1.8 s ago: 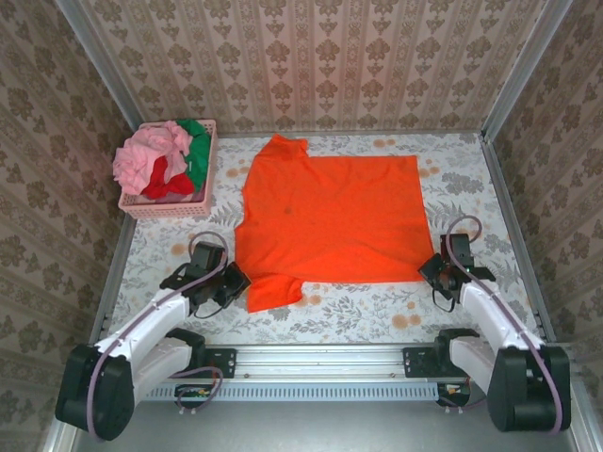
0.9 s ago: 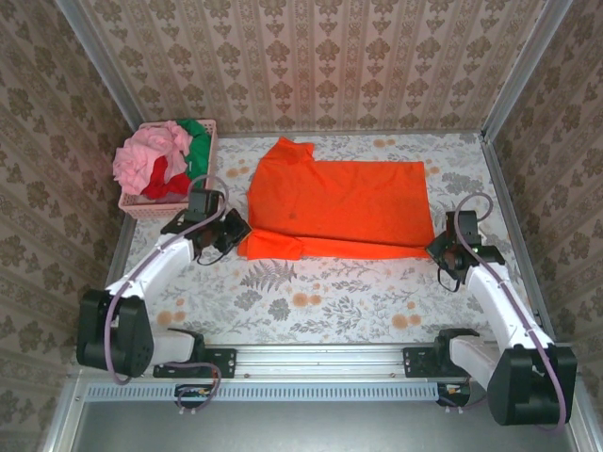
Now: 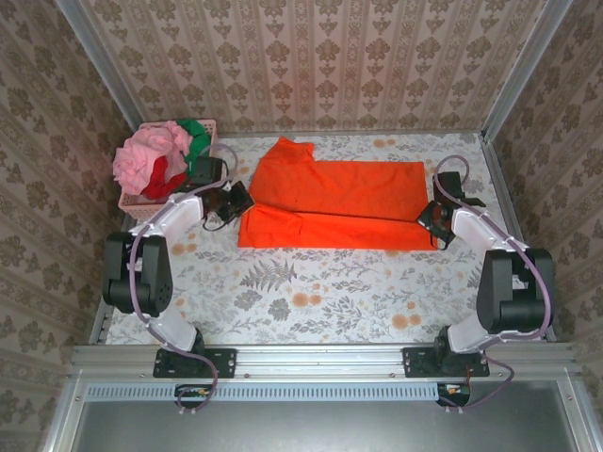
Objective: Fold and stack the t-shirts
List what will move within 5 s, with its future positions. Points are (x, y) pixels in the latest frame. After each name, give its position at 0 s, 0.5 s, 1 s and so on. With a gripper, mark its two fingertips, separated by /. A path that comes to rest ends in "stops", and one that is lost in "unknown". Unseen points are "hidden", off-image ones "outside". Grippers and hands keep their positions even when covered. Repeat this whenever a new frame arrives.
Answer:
orange t-shirt: (334, 201) (334, 200) (334, 199) (334, 199) (334, 205) (333, 224) (330, 228) stops
robot's left gripper: (252, 205)/(252, 205) (255, 199)/(255, 199) (256, 199)/(259, 196) (252, 207)/(275, 193) (254, 236)/(275, 222) (245, 261)/(269, 248) (241, 177)/(264, 177) (258, 178)/(272, 183) (263, 186)/(263, 186) stops
robot's right gripper: (433, 227)/(433, 227) (430, 223)/(430, 223) (428, 219)/(432, 222) (407, 215)/(425, 225) (402, 239)/(419, 249) (407, 263)/(426, 275) (401, 220)/(422, 231) (401, 227)/(422, 238) (402, 226)/(423, 238) (415, 196)/(429, 204) (414, 185)/(423, 190)

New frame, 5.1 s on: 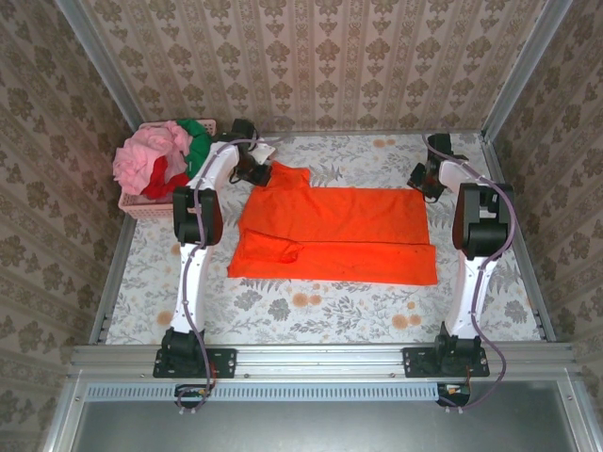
orange t-shirt: (329, 231) (329, 231) (328, 232) (328, 233) (328, 234) (328, 243) (329, 247) (331, 250) stops
robot's left gripper: (266, 184)/(266, 184) (266, 184)/(267, 184) (266, 183)/(266, 183) (259, 168)/(260, 168) (255, 187)/(255, 187) (250, 205)/(250, 205) (245, 218)/(245, 218) (243, 232)/(243, 232) (245, 244)/(246, 244) (236, 253)/(248, 261) (242, 235)/(272, 240)
robot's right gripper: (414, 185)/(422, 190) (416, 191)/(420, 193) (419, 192)/(419, 192) (428, 185)/(428, 185) (435, 208)/(435, 208) (438, 223)/(438, 223) (440, 239)/(440, 239) (438, 256)/(439, 256) (437, 264)/(437, 264) (429, 266)/(442, 273) (403, 237)/(426, 247)

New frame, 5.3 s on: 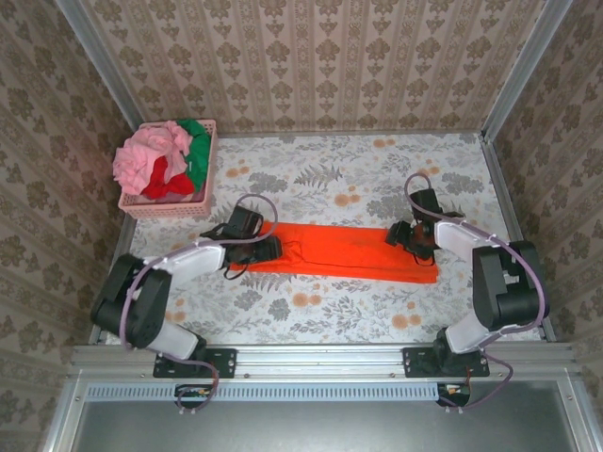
orange t-shirt: (334, 251) (340, 242) (336, 240) (332, 238) (322, 241) (310, 244) (312, 241) (324, 228) (333, 218) stops
robot's left gripper: (255, 254)/(276, 250) (265, 204)/(286, 201) (269, 183)/(292, 183) (256, 185)/(284, 182) (242, 227)/(269, 218) (232, 238)/(260, 231) (228, 256)/(257, 250) (242, 257)/(271, 254) (301, 237)/(321, 239) (318, 254)/(324, 255) (311, 256)/(313, 256)
robot's right gripper: (392, 241)/(412, 250) (392, 266)/(413, 275) (380, 287)/(404, 292) (358, 249)/(378, 249) (339, 271)/(356, 269) (304, 234)/(325, 231) (278, 196)/(292, 197) (318, 172)/(331, 178) (339, 178)/(359, 185) (362, 206)/(383, 214) (356, 207)/(377, 213)

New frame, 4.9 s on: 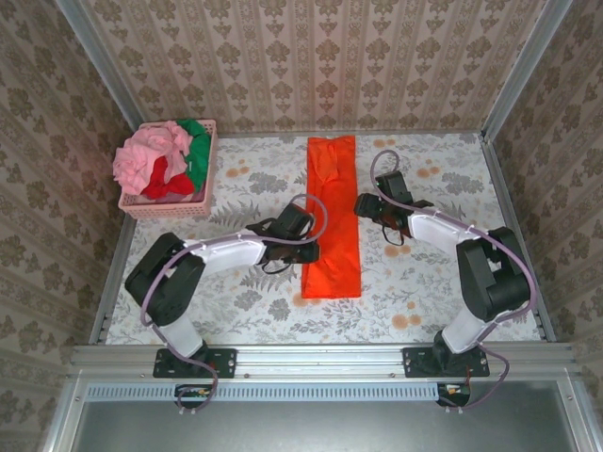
orange t-shirt: (332, 218) (331, 219) (331, 219) (331, 219) (331, 219) (332, 219) (336, 225) (334, 213) (334, 208) (334, 205) (334, 202)
robot's left gripper: (314, 255)/(316, 255) (293, 262)/(314, 261) (244, 239)/(274, 239) (222, 241)/(253, 253) (225, 242)/(255, 257) (230, 244)/(257, 266) (240, 249)/(261, 276) (248, 246)/(267, 277) (251, 240)/(270, 269) stops
robot's right gripper: (360, 206)/(381, 213) (341, 213)/(365, 214) (338, 269)/(352, 243) (329, 302)/(329, 281) (328, 301)/(327, 292) (329, 289)/(329, 288) (342, 294)/(342, 294) (334, 251)/(334, 251) (334, 206)/(334, 206) (327, 201)/(327, 201) (333, 203)/(333, 202)

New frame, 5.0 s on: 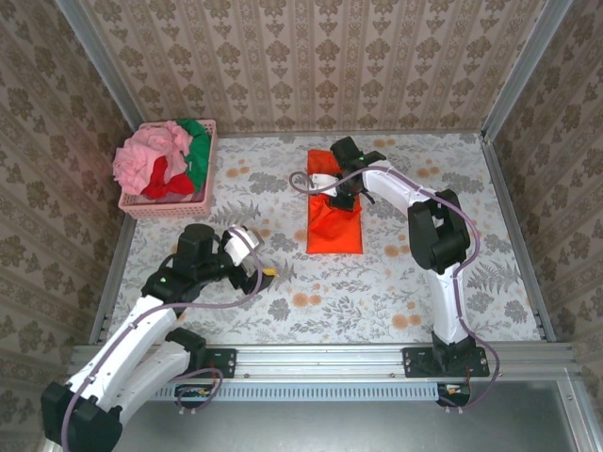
orange t-shirt: (334, 202) (334, 202) (334, 202) (334, 202) (334, 202) (334, 202) (336, 201) (337, 201) (337, 201) (337, 201) (340, 212)
robot's left gripper: (254, 241)/(274, 270) (255, 239)/(275, 267) (256, 237)/(277, 263) (252, 237)/(275, 262) (252, 236)/(276, 260) (268, 234)/(291, 259) (269, 237)/(292, 262) (264, 238)/(287, 263) (265, 239)/(287, 265) (263, 239)/(286, 265) (259, 238)/(282, 262)
robot's right gripper: (333, 203)/(333, 202) (329, 206)/(333, 189) (321, 211)/(326, 192) (314, 201)/(320, 182) (328, 198)/(339, 182) (340, 203)/(354, 201) (348, 208)/(348, 208) (344, 205)/(366, 201) (340, 250)/(343, 230) (336, 252)/(336, 235) (337, 258)/(337, 257)

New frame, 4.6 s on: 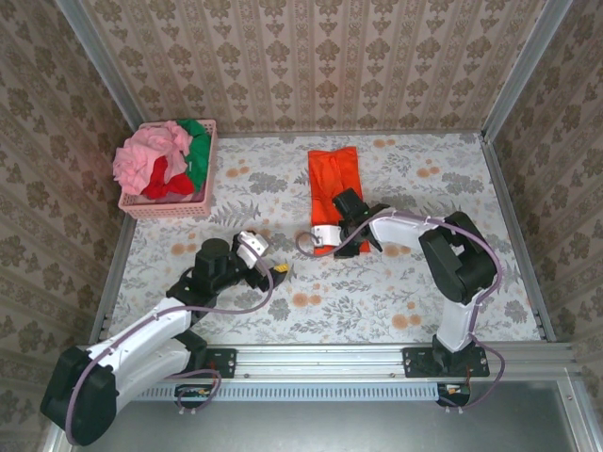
orange t-shirt: (337, 201) (341, 215) (345, 229) (349, 244) (343, 237) (341, 229) (338, 236) (334, 247) (331, 255) (331, 255) (330, 247)
robot's left gripper: (263, 239)/(285, 264) (259, 239)/(282, 262) (264, 242)/(286, 265) (271, 241)/(292, 265) (272, 242)/(293, 266) (275, 243)/(297, 264) (288, 218)/(313, 220) (318, 225)/(324, 223) (304, 249)/(321, 245) (302, 237)/(314, 235) (307, 230)/(307, 230)
robot's right gripper: (336, 251)/(335, 241) (338, 265)/(338, 264) (353, 290)/(352, 290) (348, 242)/(348, 241) (339, 224)/(338, 224) (330, 213)/(331, 184) (339, 198)/(368, 184) (350, 221)/(363, 224) (336, 243)/(359, 246) (353, 237)/(364, 239) (354, 229)/(354, 229)

